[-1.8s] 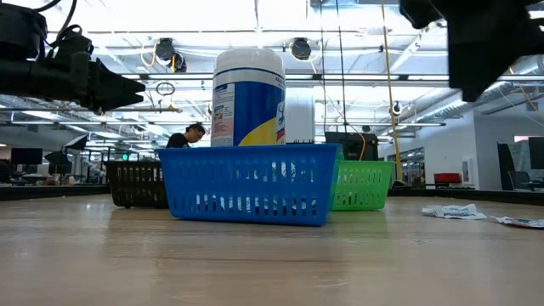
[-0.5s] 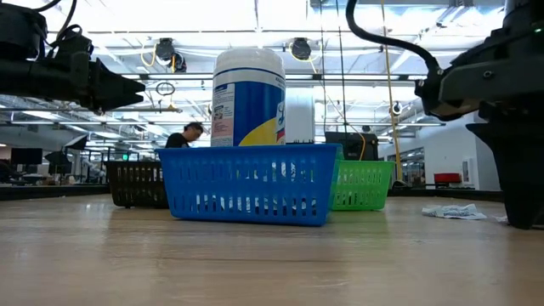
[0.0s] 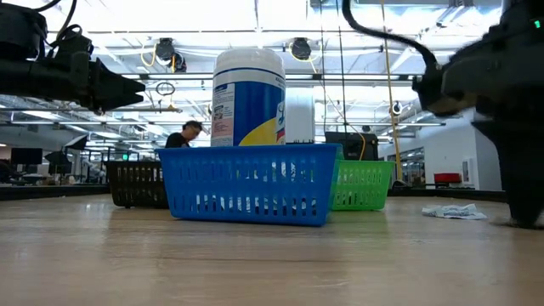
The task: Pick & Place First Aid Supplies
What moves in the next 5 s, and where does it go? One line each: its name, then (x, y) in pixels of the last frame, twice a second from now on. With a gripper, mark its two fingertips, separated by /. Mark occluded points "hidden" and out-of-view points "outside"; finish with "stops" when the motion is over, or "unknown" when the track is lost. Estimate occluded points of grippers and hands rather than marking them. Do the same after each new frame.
white first aid packet with reddish print: (522, 224) (522, 134) (417, 105) (331, 99) (286, 135) (279, 170) stops
robot's right gripper: (513, 210)/(513, 210) (506, 119)/(506, 119) (407, 97)/(407, 97) (291, 80)/(291, 80) (275, 135)/(275, 135) (269, 142)/(283, 146) (263, 99)/(290, 112) (343, 106)/(360, 112) (423, 117)/(433, 121) (439, 157)/(445, 162) (466, 208)/(466, 204)

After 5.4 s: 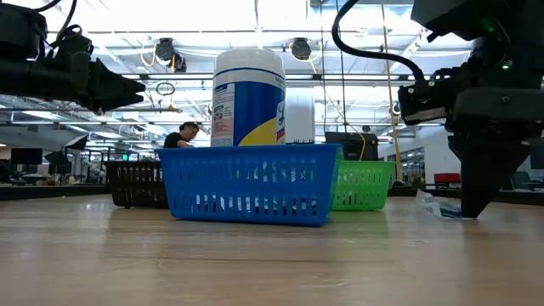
white first aid packet with blue print: (445, 207) (444, 153) (363, 118) (281, 84) (239, 109) (233, 158) (239, 173) stops
robot's right gripper: (460, 210)/(459, 209) (446, 153)/(446, 153) (420, 109)/(420, 109) (297, 87)/(297, 87) (249, 118)/(249, 118) (253, 162)/(257, 163) (244, 78)/(261, 101) (371, 55)/(351, 71) (384, 71)/(380, 78) (394, 107)/(402, 112) (401, 89)/(411, 97)

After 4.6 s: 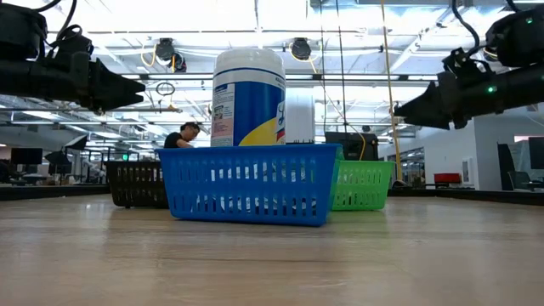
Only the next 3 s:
robot's right gripper: (395, 109)/(405, 114) (404, 80)/(414, 90) (409, 63)/(418, 76) stops

